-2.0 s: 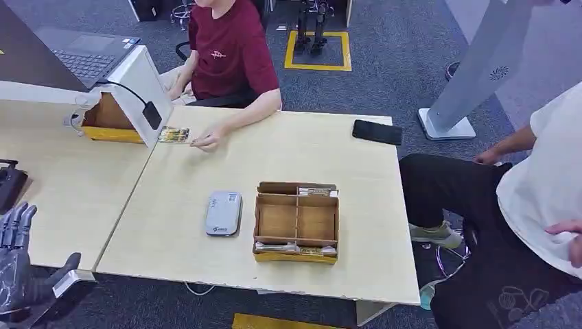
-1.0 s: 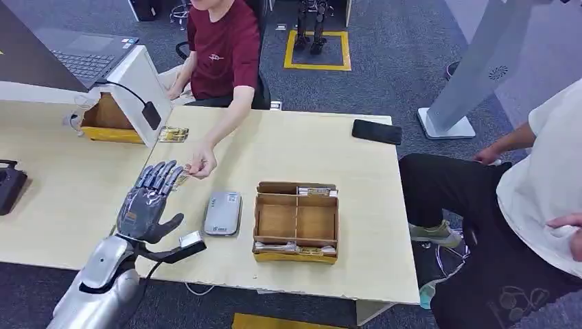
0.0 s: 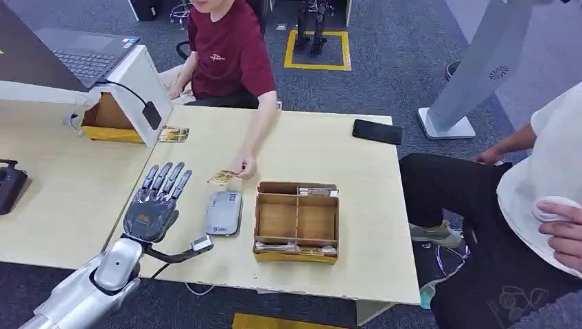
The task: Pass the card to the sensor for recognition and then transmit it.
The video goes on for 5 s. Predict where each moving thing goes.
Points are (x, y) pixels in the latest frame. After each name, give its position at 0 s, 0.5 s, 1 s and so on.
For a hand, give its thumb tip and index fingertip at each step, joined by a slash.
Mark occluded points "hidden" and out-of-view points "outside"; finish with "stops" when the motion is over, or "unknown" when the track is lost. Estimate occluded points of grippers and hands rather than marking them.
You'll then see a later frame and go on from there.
gold patterned card: (221, 177) (195, 180) (192, 202) (199, 201) (206, 199) (206, 194) (201, 187) (196, 192) (197, 201) (201, 207) (206, 214)
robot hand: (176, 213)/(190, 171) (188, 212)/(193, 168) (192, 215)/(183, 169) (194, 206)/(190, 176) (196, 197)/(196, 183) (196, 189)/(197, 181) (191, 183)/(191, 175) (189, 189)/(186, 180) (190, 198)/(187, 190) (196, 205)/(192, 196) (201, 212)/(197, 203)
right hand of person in red: (234, 171)/(233, 175) (208, 174)/(207, 177) (209, 190)/(207, 194) (199, 170)/(197, 176) (189, 151)/(186, 159) (185, 144)/(182, 154) (188, 151)/(188, 163) (202, 167)/(207, 178) (212, 177)/(222, 187) stops
right hand of person in white: (537, 205)/(539, 228) (527, 205)/(531, 224) (532, 213)/(534, 228) (544, 202)/(544, 222) (557, 192)/(555, 216) (547, 194)/(534, 214) (528, 206)/(504, 221) (523, 211)/(498, 225) (517, 210)/(493, 223) (505, 207)/(483, 220) (493, 204)/(472, 217)

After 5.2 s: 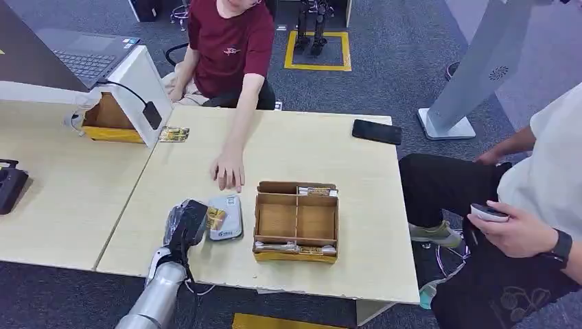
gold patterned card: (208, 216) (206, 206) (203, 196) (185, 183) (163, 168) (158, 146) (156, 90) (164, 22) (167, 14) (170, 6) (161, 23)
robot hand: (204, 214)/(199, 205) (199, 203)/(195, 195) (194, 192)/(192, 185) (174, 179)/(171, 172) (150, 166)/(146, 160) (160, 169)/(149, 161) (198, 195)/(173, 173) (241, 265)/(216, 209) (260, 265)/(255, 218) (280, 266)/(294, 226) (281, 269)/(299, 230)
right hand of person in red: (213, 178)/(222, 189) (215, 172)/(221, 182) (217, 165)/(219, 175) (200, 154)/(199, 165) (178, 143)/(174, 154) (172, 131)/(168, 141) (169, 87)/(161, 80) (172, 24)/(161, 11) (171, 20)/(160, 6) (170, 15)/(159, 2) (163, 28)/(149, 13)
left hand of person in red: (182, 95)/(174, 103) (180, 94)/(172, 101) (178, 92)/(170, 99) stops
right hand of person in white: (488, 203)/(468, 216) (504, 190)/(479, 204) (520, 178)/(490, 191) (514, 177)/(487, 190) (503, 180)/(480, 193) (527, 189)/(509, 201) (579, 202)/(573, 214) outside outside (546, 181)/(530, 175) (544, 184)/(528, 179)

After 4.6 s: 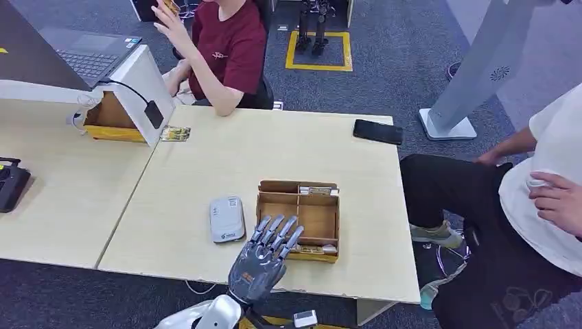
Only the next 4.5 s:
gold patterned card: (170, 5) (158, 26) (145, 41) (141, 51) (146, 55) (148, 60) (148, 71) (166, 97) (198, 135) (199, 139)
thin glossy card: (276, 246) (276, 246) (276, 246) (276, 246) (276, 246) (276, 246) (277, 244) (265, 226) (233, 188) (185, 160)
robot hand: (284, 266)/(302, 228) (280, 267)/(297, 228) (273, 262)/(287, 220) (268, 262)/(279, 218) (268, 260)/(276, 230) (268, 254)/(272, 245) (267, 247)/(270, 239) (256, 225)/(257, 218) (227, 187)/(228, 180) (179, 160)/(181, 152)
right hand of person in red: (170, 15)/(159, 1) (160, 32)/(145, 17) (150, 45)/(132, 37) (149, 45)/(131, 51) (150, 43)/(139, 55) (151, 47)/(138, 57) (151, 53)/(139, 64) (164, 78)/(155, 88) (194, 125)/(189, 134) (189, 134)/(183, 139)
right hand of person in white: (546, 181)/(530, 175) (542, 185)/(527, 180) (538, 189)/(522, 183) (537, 191)/(520, 184) (537, 193)/(521, 188) (542, 192)/(527, 186) (563, 182)/(551, 182) (567, 178)/(561, 189) (536, 186)/(527, 201) (534, 195)/(527, 208)

